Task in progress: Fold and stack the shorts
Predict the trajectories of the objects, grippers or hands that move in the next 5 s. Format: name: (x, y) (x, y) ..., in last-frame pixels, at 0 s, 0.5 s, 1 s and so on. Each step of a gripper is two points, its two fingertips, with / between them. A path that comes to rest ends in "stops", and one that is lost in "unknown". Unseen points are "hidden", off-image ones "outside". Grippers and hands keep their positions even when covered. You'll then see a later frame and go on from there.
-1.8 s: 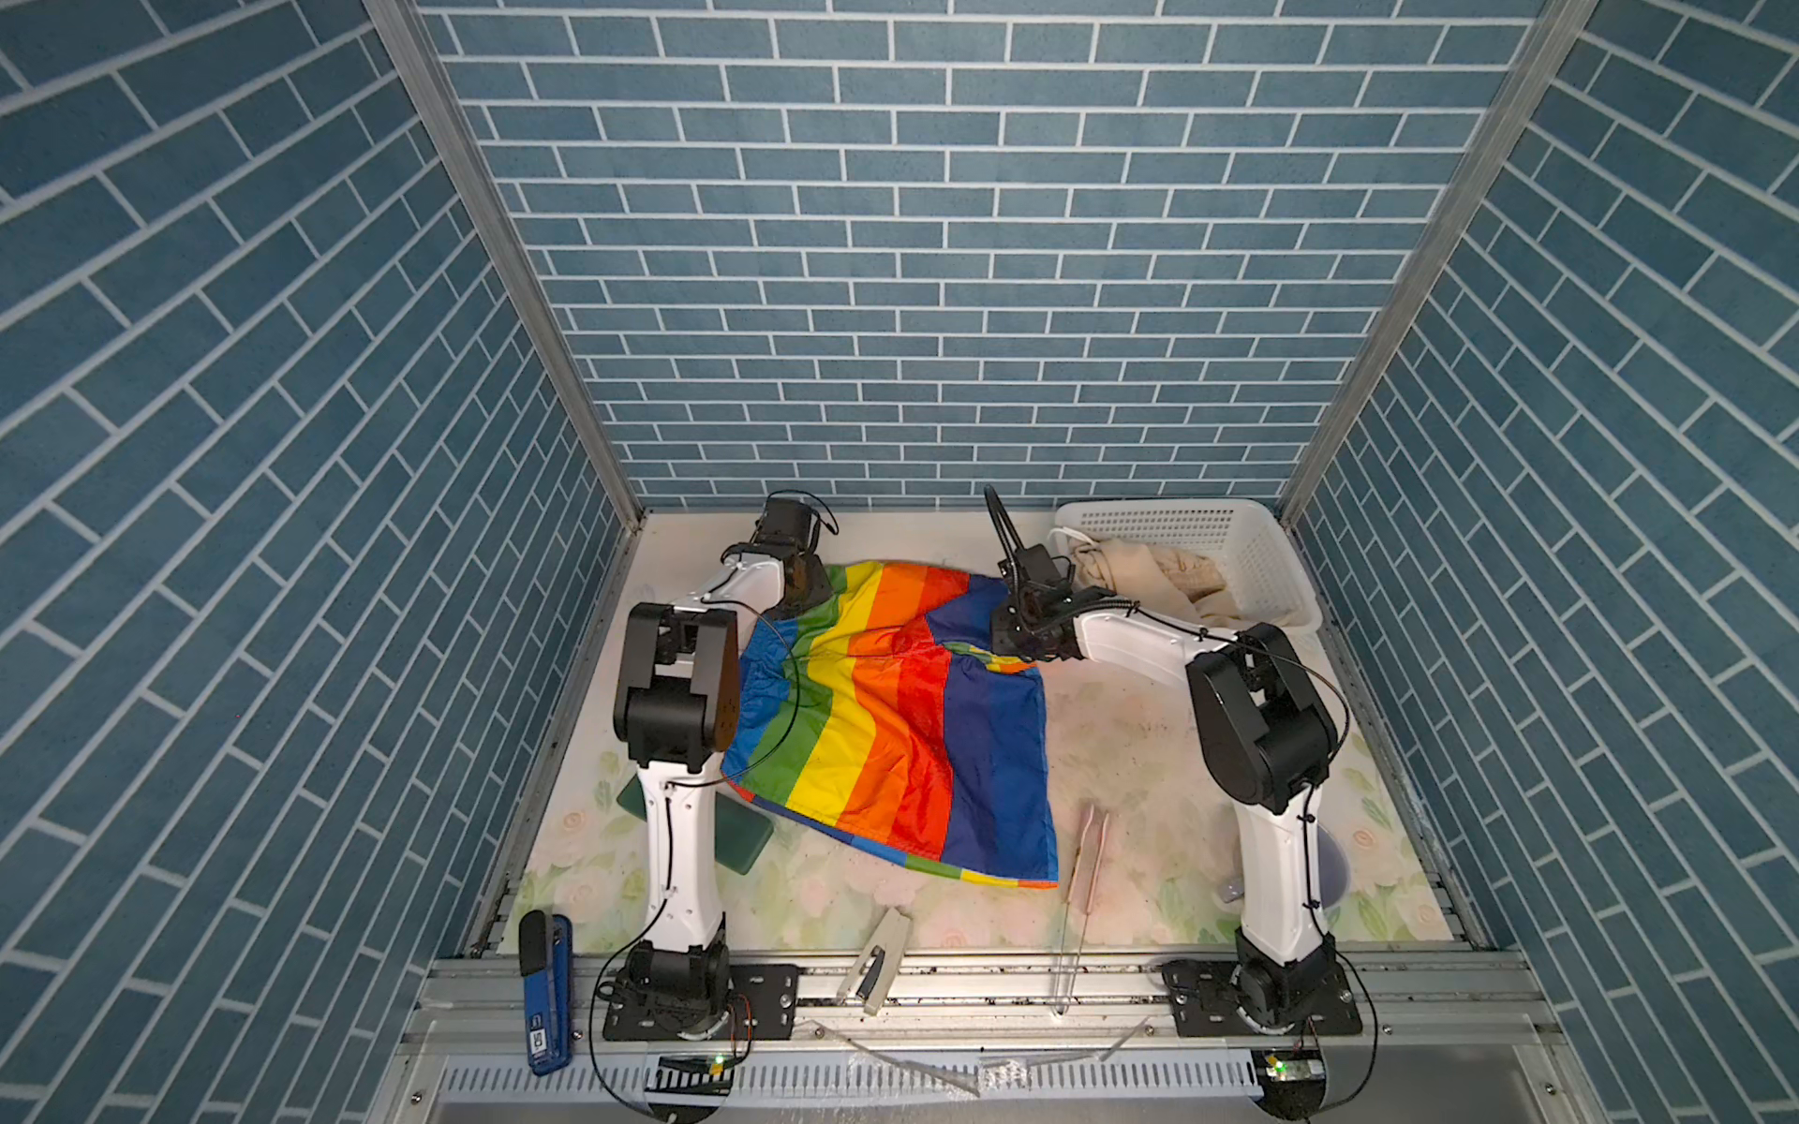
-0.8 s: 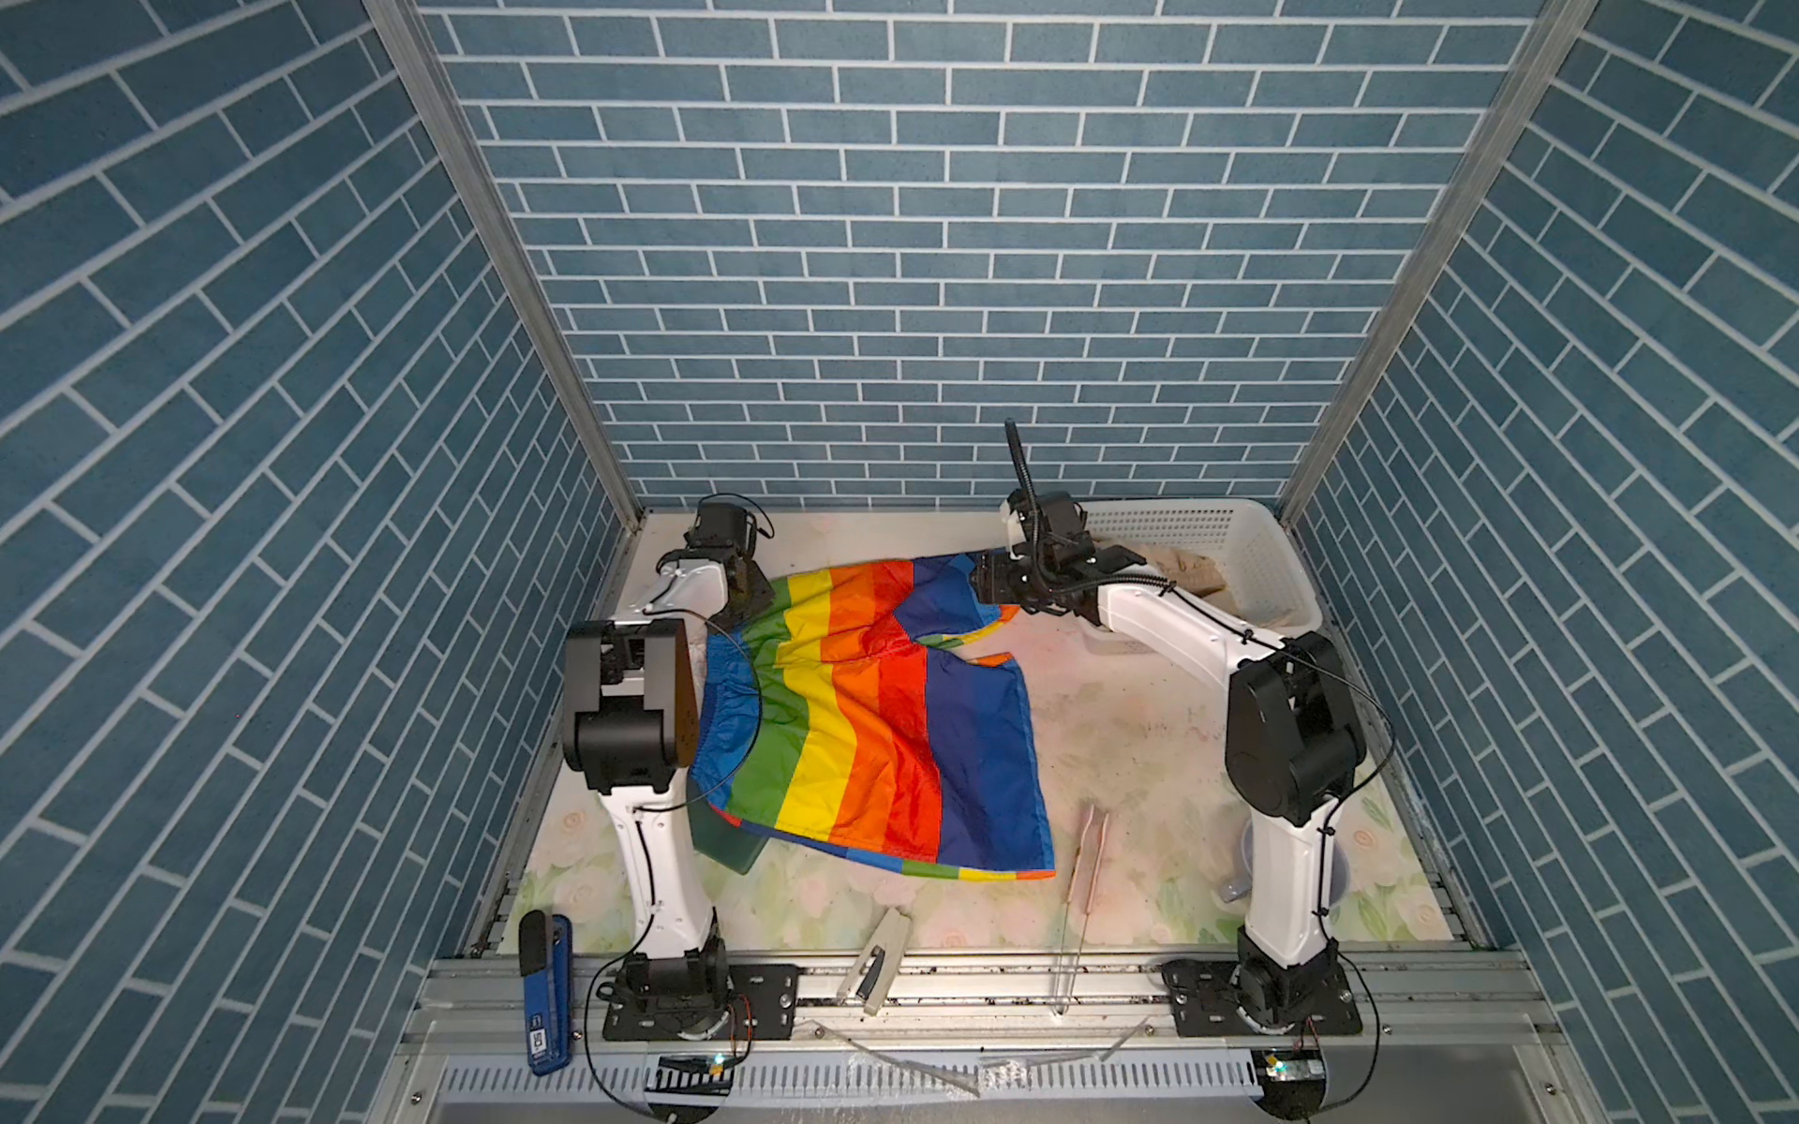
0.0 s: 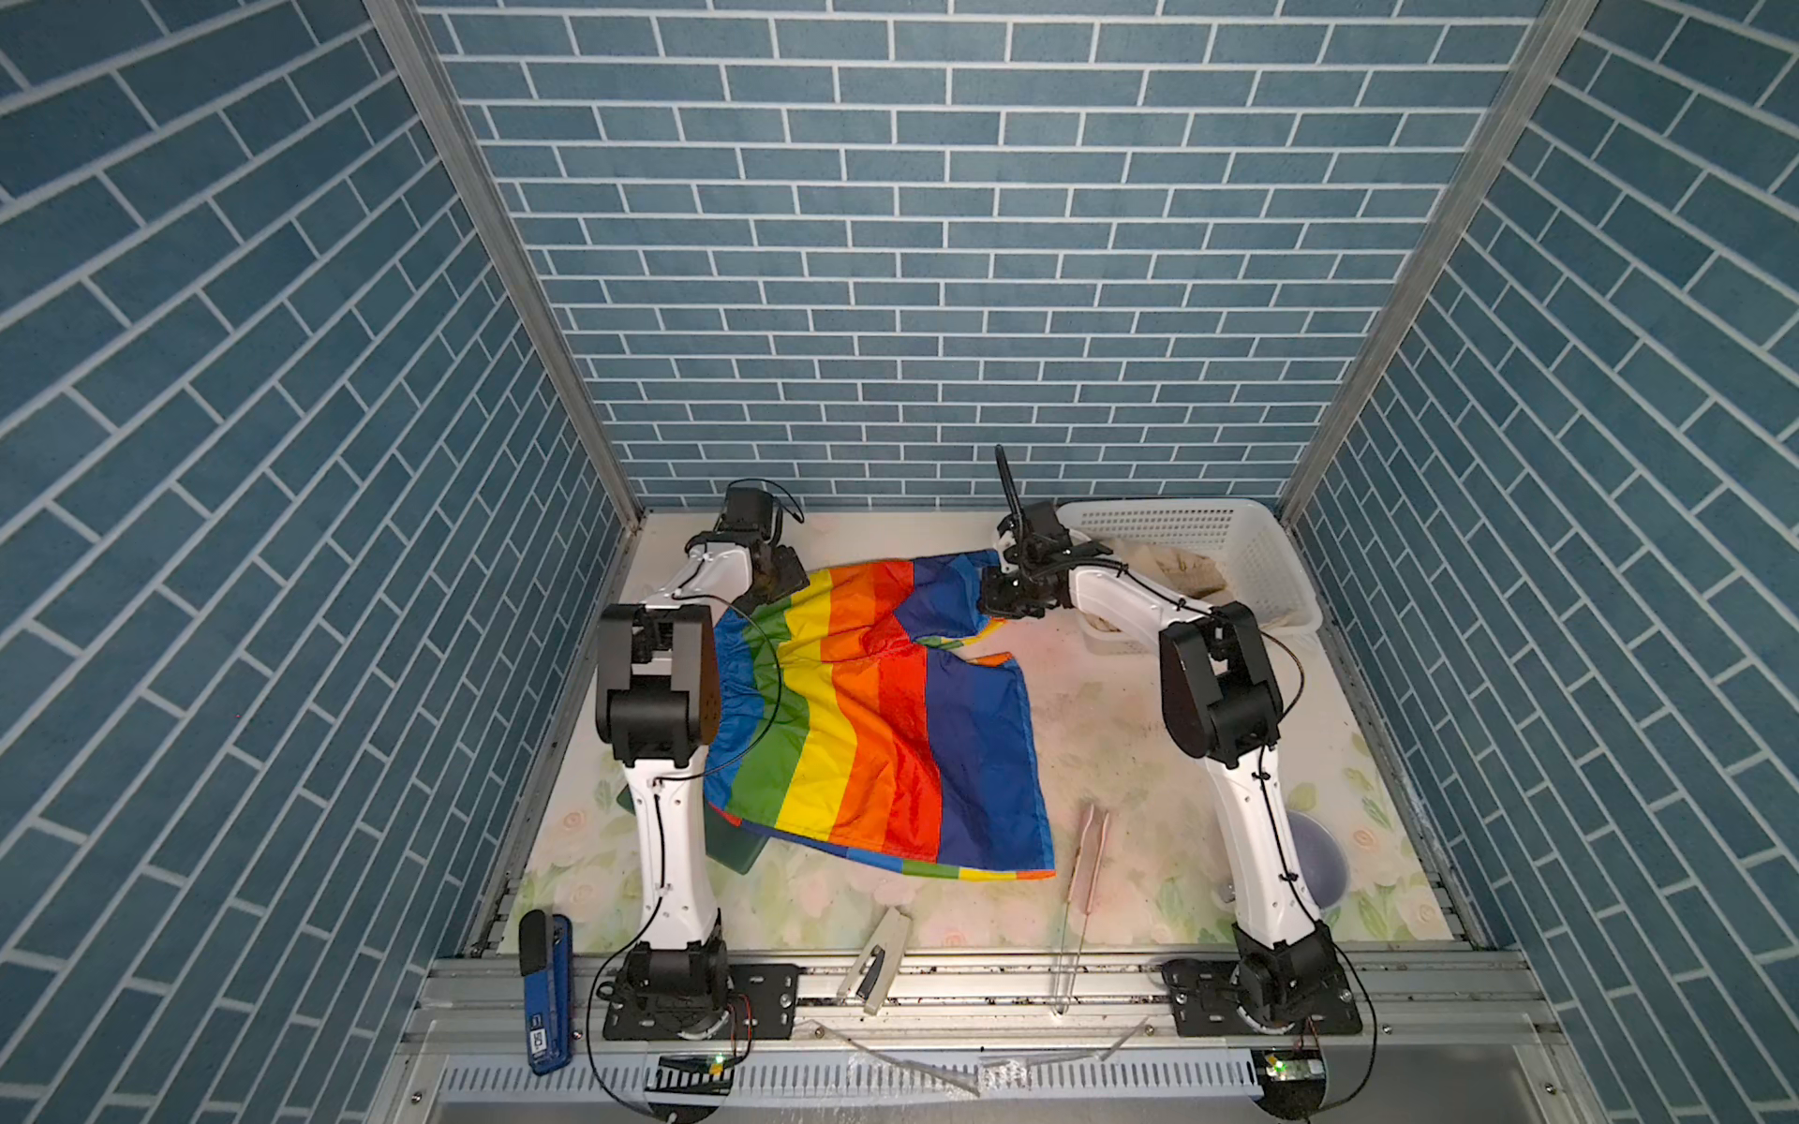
rainbow striped shorts: (877, 717) (892, 710) (900, 705) (905, 708) (905, 708) (905, 708) (905, 708) (904, 704) (901, 689) stops
white plastic basket: (1186, 570) (1186, 570) (1187, 570) (1202, 564) (1223, 554) stops
beige garment: (1152, 584) (1152, 584) (1153, 584) (1169, 581) (1204, 573) stops
robot's left gripper: (758, 599)/(796, 580) (777, 590)/(777, 590) (732, 570)/(732, 570) (731, 604)/(744, 597) (718, 606)/(747, 587) (711, 624)/(750, 598) (737, 637)/(770, 614) (761, 615)/(761, 615) (747, 580)/(748, 580) (729, 605)/(757, 587) (711, 659)/(739, 639)
robot's right gripper: (976, 605)/(977, 605) (1007, 553)/(1007, 553) (1049, 634)/(1049, 634) (1072, 648)/(1075, 648) (1085, 630)/(1108, 633) (1038, 637)/(1069, 642) (1025, 649)/(1048, 655) (1038, 622)/(1038, 622) (1041, 552)/(1041, 552) (1041, 594)/(1068, 595) (1009, 687)/(1044, 666)

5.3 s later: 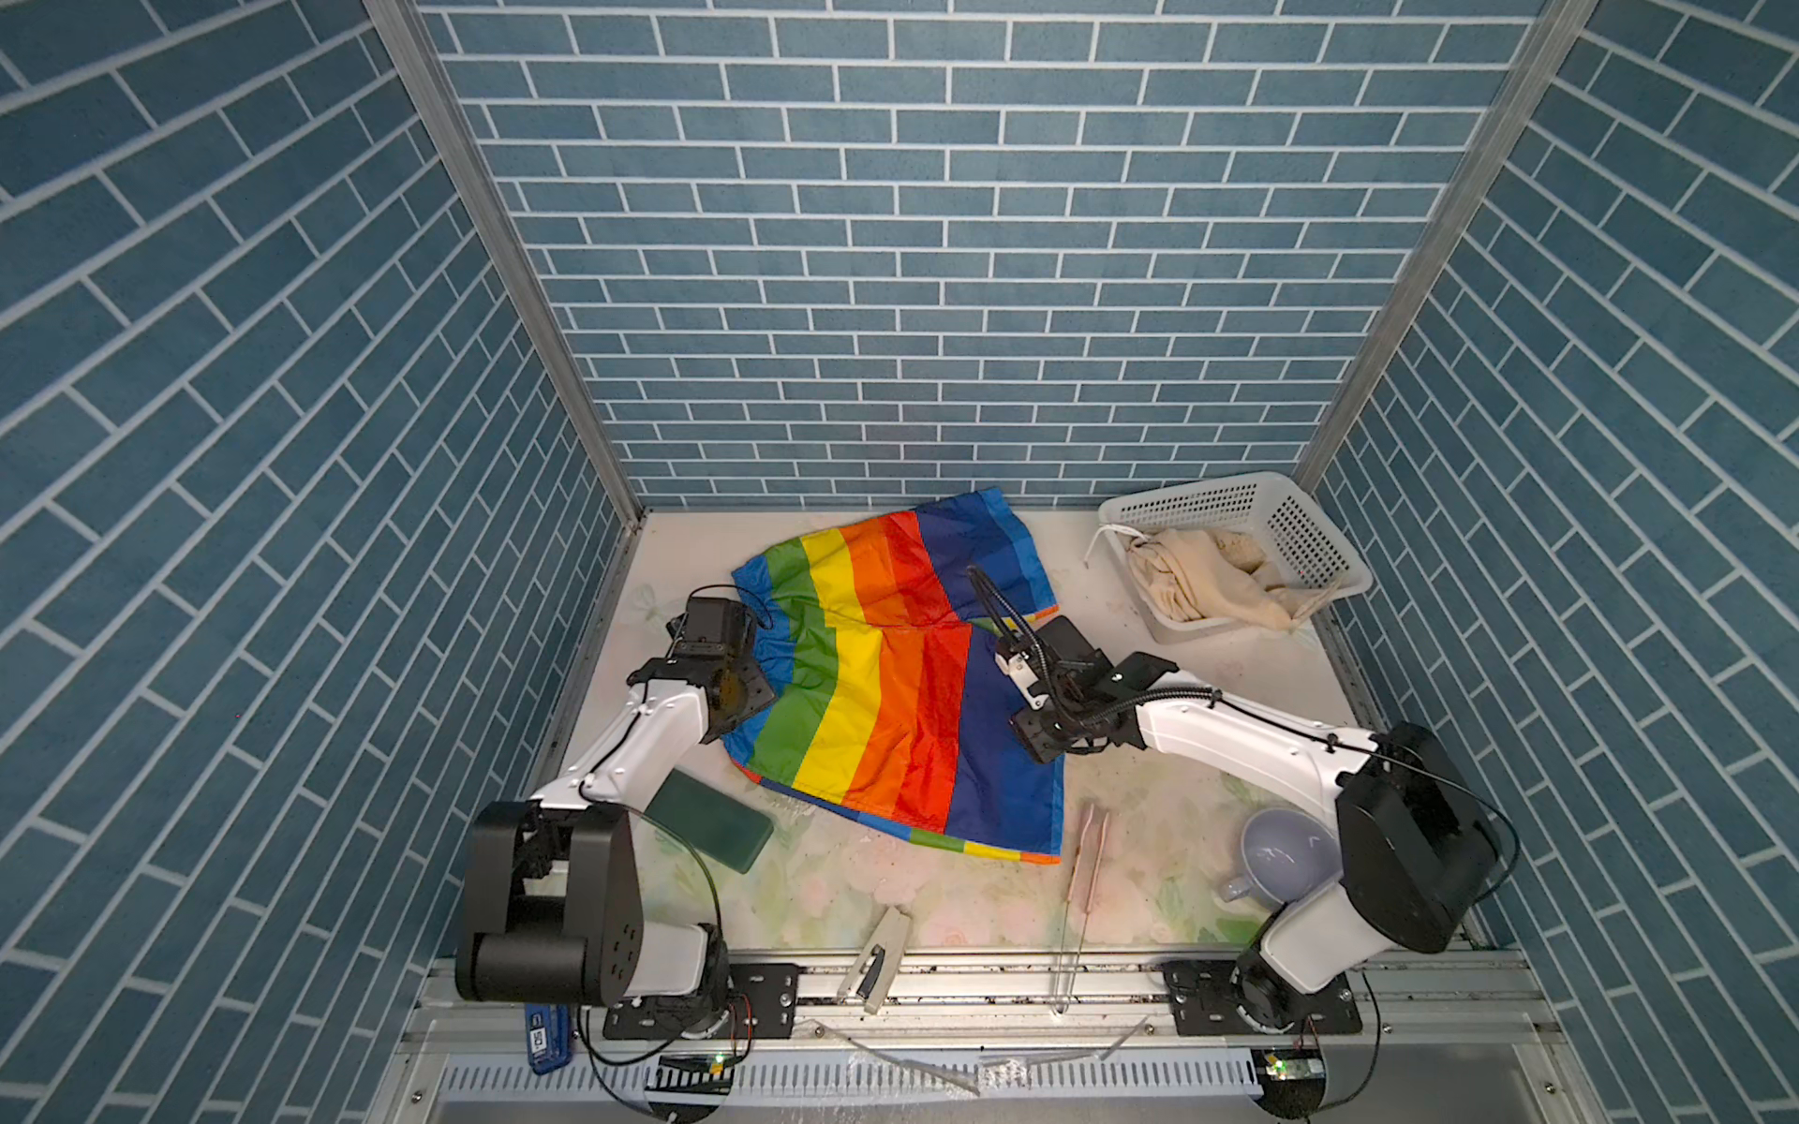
rainbow striped shorts: (899, 674) (899, 674) (899, 674) (899, 674) (899, 672) (896, 652) (894, 647) (900, 640) (905, 628) (893, 627) (884, 623)
robot's left gripper: (721, 715)/(757, 691) (715, 764)/(753, 739) (722, 774)/(754, 754) (737, 762)/(743, 759) (738, 762)/(742, 760) (738, 736)/(740, 735) (743, 758)/(744, 757) (750, 697)/(751, 696) (737, 647)/(738, 646) (726, 638)/(728, 637) (717, 636)/(724, 628)
robot's right gripper: (1016, 739)/(1047, 716) (1007, 806)/(1039, 772) (1003, 832)/(1033, 793) (1006, 877)/(1034, 837) (1020, 856)/(1020, 856) (1059, 734)/(1059, 734) (1087, 722)/(1087, 722) (1078, 612)/(1078, 612) (1015, 513)/(1015, 513) (955, 502)/(955, 502) (942, 501)/(943, 501)

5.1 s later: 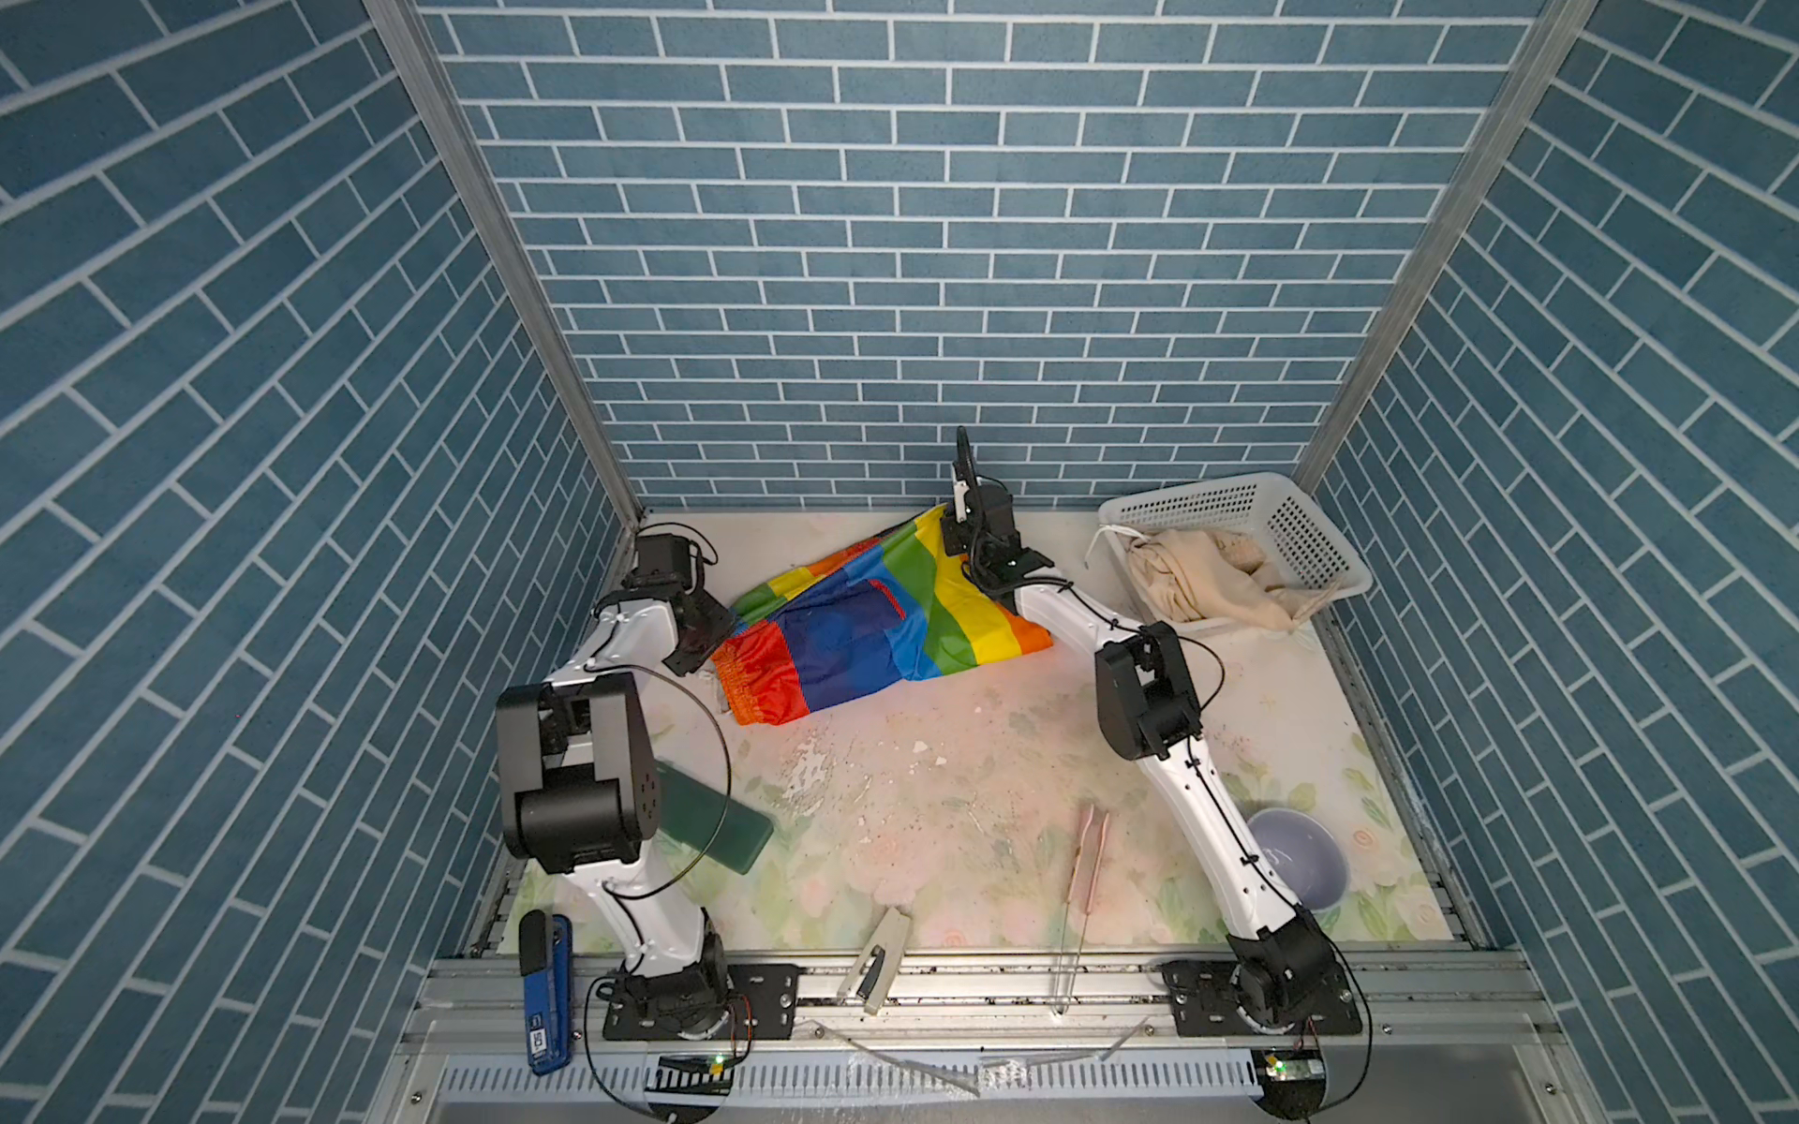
robot's left gripper: (702, 650)/(720, 630) (675, 631)/(708, 596) (715, 704)/(754, 669) (731, 706)/(770, 672) (742, 704)/(770, 680) stops
robot's right gripper: (947, 505)/(967, 500) (946, 498)/(985, 489) (1002, 525)/(1036, 519) (1044, 594)/(1063, 595) (1033, 616)/(1040, 617) (1069, 594)/(1069, 594) (1045, 575)/(1065, 576) (1005, 561)/(1020, 559) (1010, 569)/(1010, 569) (1037, 563)/(1037, 563) (1033, 561)/(1048, 560)

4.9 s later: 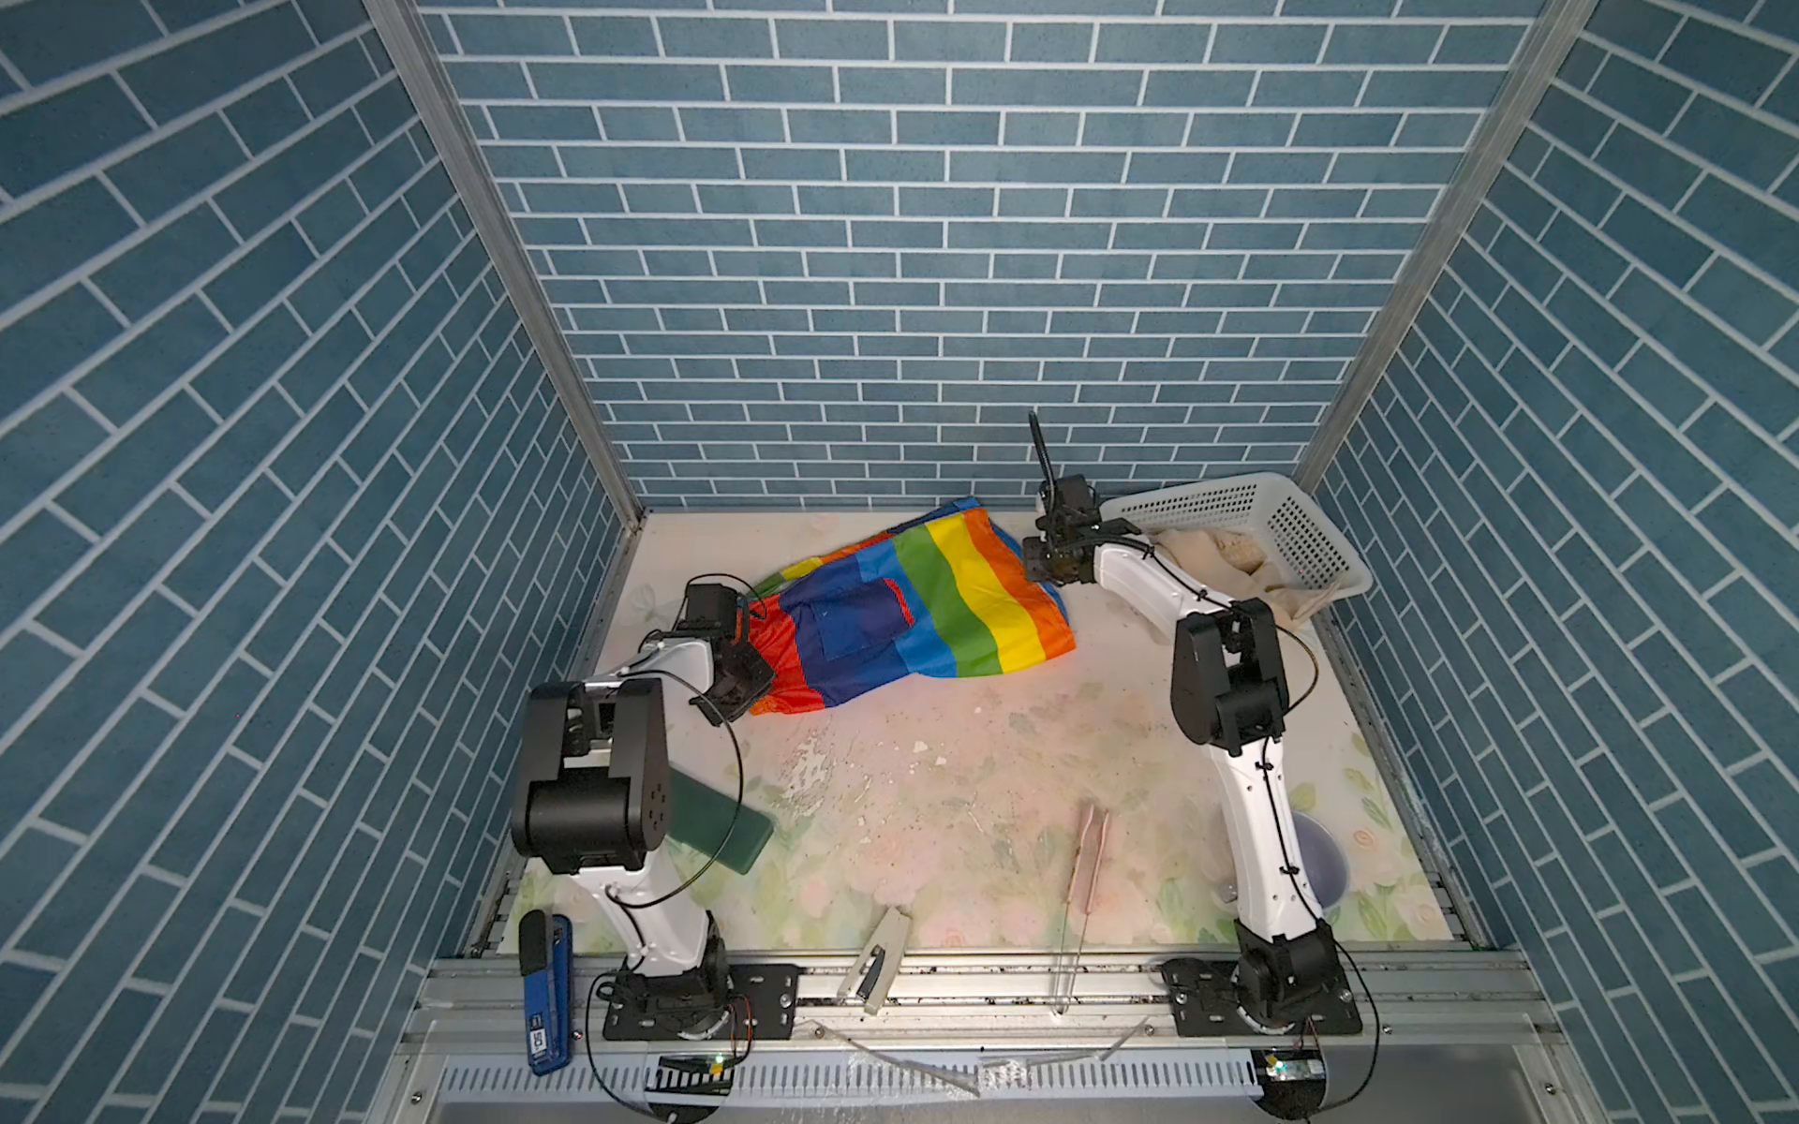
robot's left gripper: (747, 702)/(761, 690) (747, 702)/(761, 690) (748, 702)/(762, 690) (748, 702)/(762, 690) (748, 701)/(763, 689) (753, 698)/(768, 685) (730, 690)/(764, 661) (660, 688)/(695, 641) (686, 734)/(716, 683) (723, 747)/(749, 698) (741, 717)/(762, 668)
robot's right gripper: (1033, 561)/(1046, 560) (1013, 559)/(1030, 557) (996, 580)/(1028, 576) (1006, 582)/(1006, 582) (1030, 564)/(1030, 564) (1036, 586)/(1049, 586) (1021, 549)/(1059, 541) (838, 654)/(870, 607) (808, 740)/(821, 685) (807, 701)/(810, 689) (804, 705)/(804, 705)

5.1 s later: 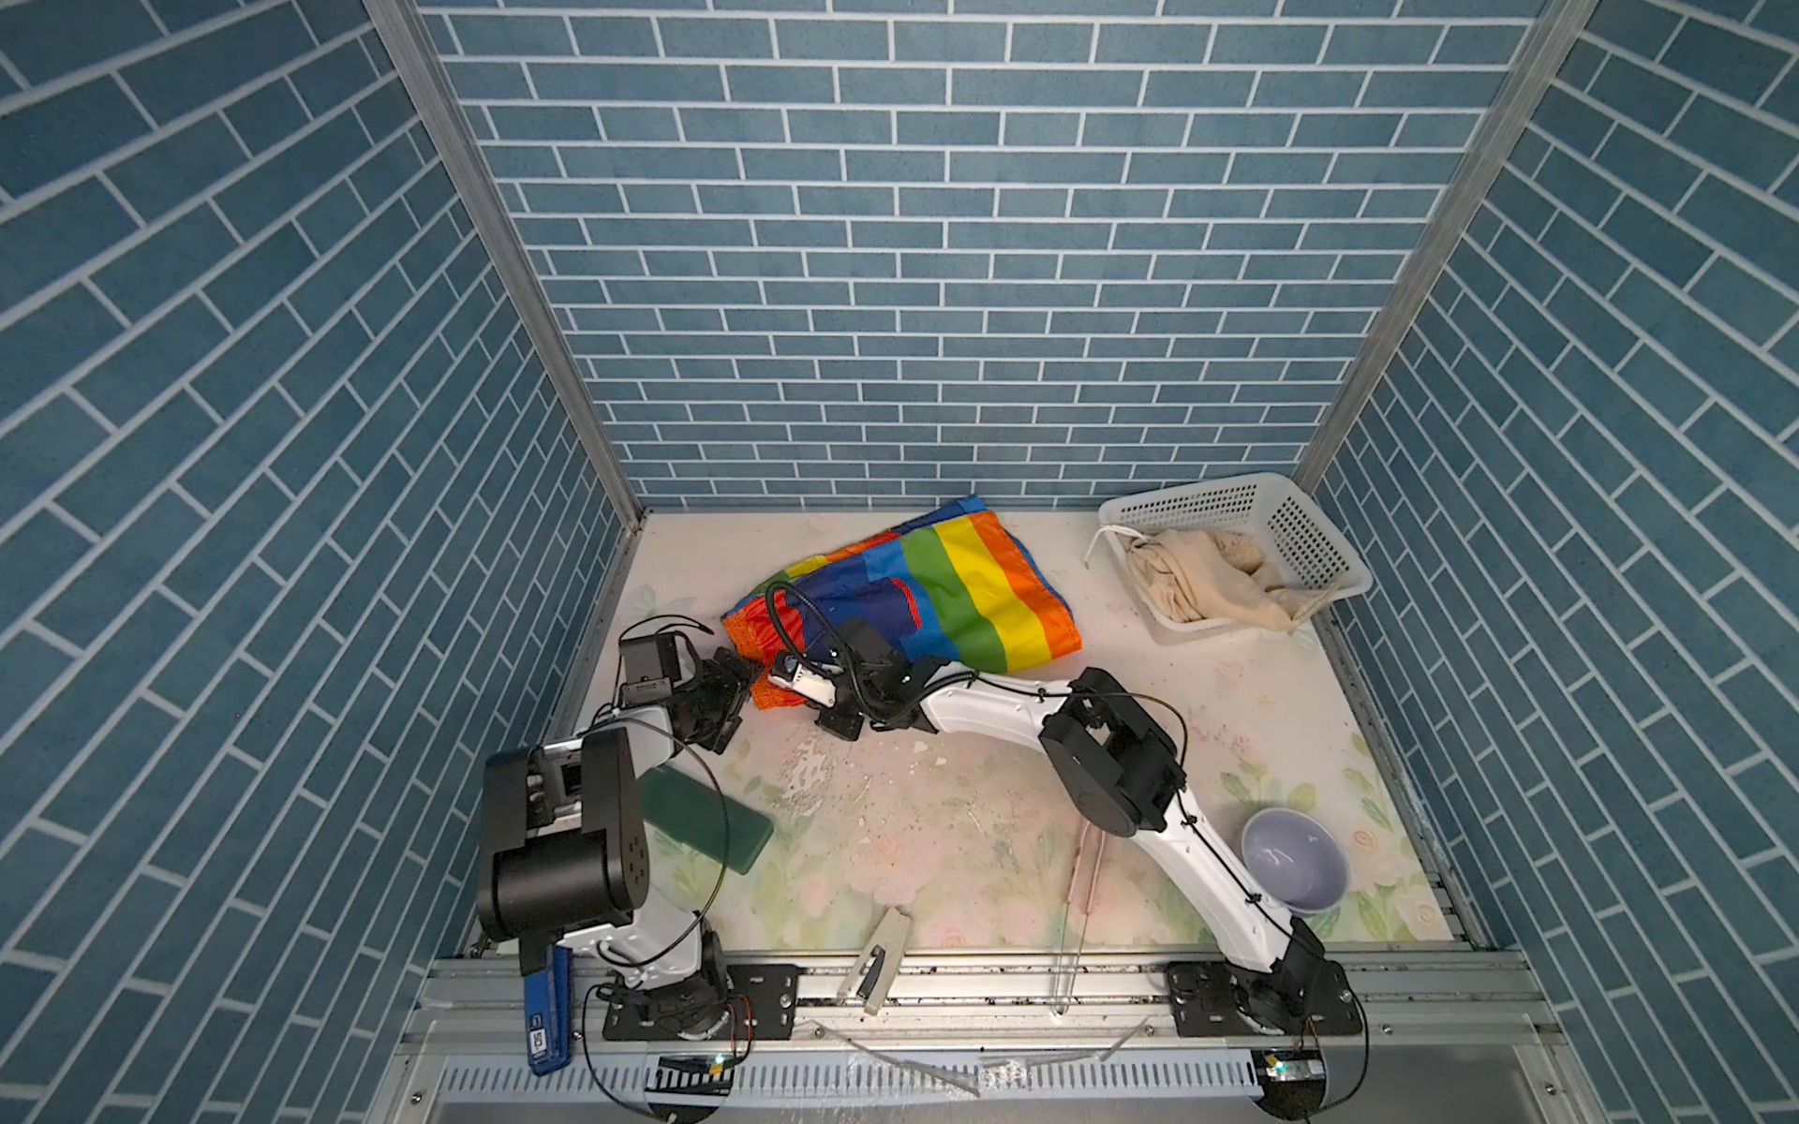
rainbow striped shorts: (905, 604) (905, 602) (902, 604) (887, 633) (878, 649) (871, 652) (864, 655) (873, 658) (896, 658) stops
robot's left gripper: (741, 715)/(763, 666) (752, 700)/(772, 653) (766, 679)/(771, 665) (755, 698)/(757, 695) (739, 716)/(742, 713) (728, 700)/(731, 697) (699, 691)/(703, 688) (722, 638)/(726, 637) (771, 620)/(775, 621) (826, 601)/(833, 604) (904, 613)/(912, 618)
robot's right gripper: (804, 707)/(804, 707) (801, 693)/(801, 693) (799, 701)/(800, 698) (856, 639)/(856, 639) (876, 705)/(876, 705) (900, 719)/(900, 719) (975, 701)/(975, 701) (996, 736)/(996, 736) (999, 711)/(999, 711) stops

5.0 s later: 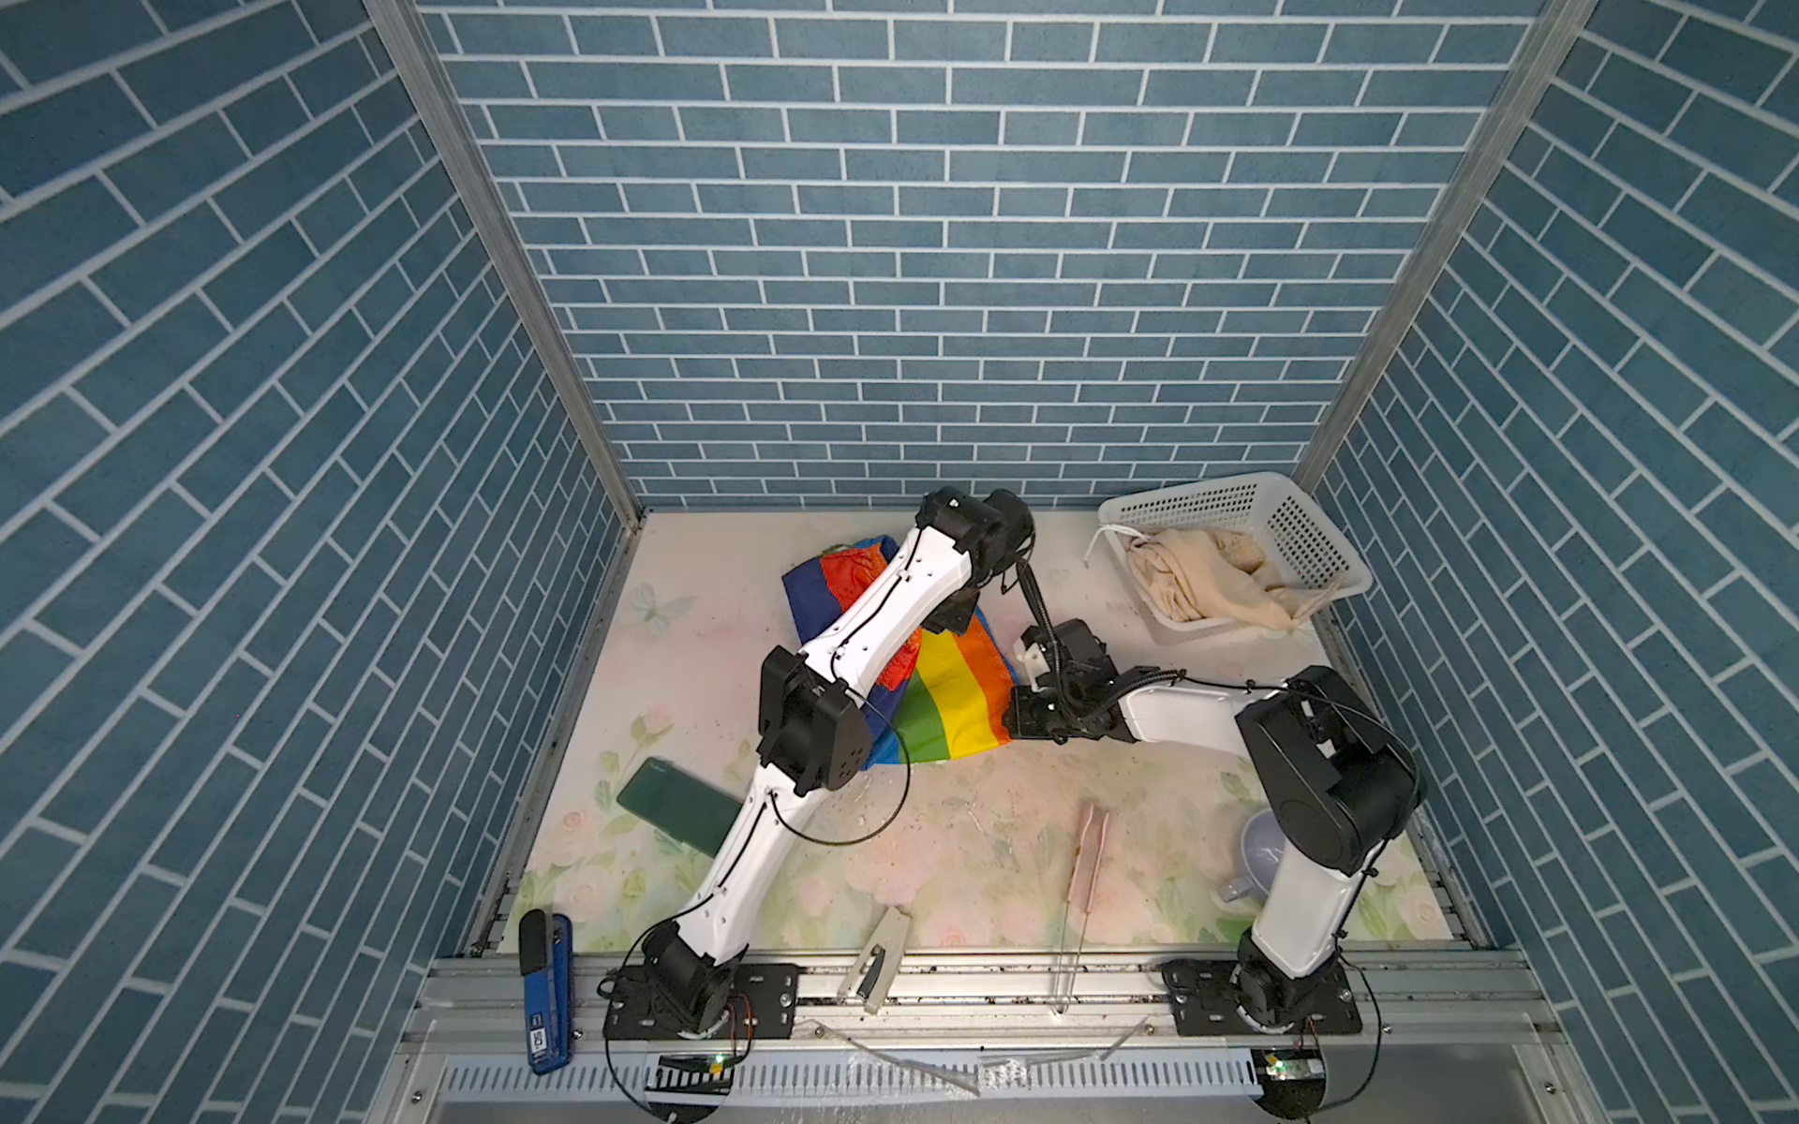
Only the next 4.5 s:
robot's left gripper: (906, 617)/(914, 621) (931, 637)/(944, 641) (955, 655)/(1006, 657) (929, 610)/(967, 601) (917, 608)/(946, 599) (902, 614)/(926, 604) (884, 570)/(912, 560) (847, 612)/(871, 597) (819, 623)/(839, 611) (800, 610)/(829, 593)
robot's right gripper: (1004, 722)/(1004, 722) (1018, 716)/(1018, 716) (1033, 714)/(1033, 714) (1005, 677)/(1005, 677) (957, 676)/(957, 676) (980, 699)/(980, 699) (943, 692)/(943, 692) (907, 737)/(907, 737) (920, 758)/(920, 758) (922, 738)/(922, 738)

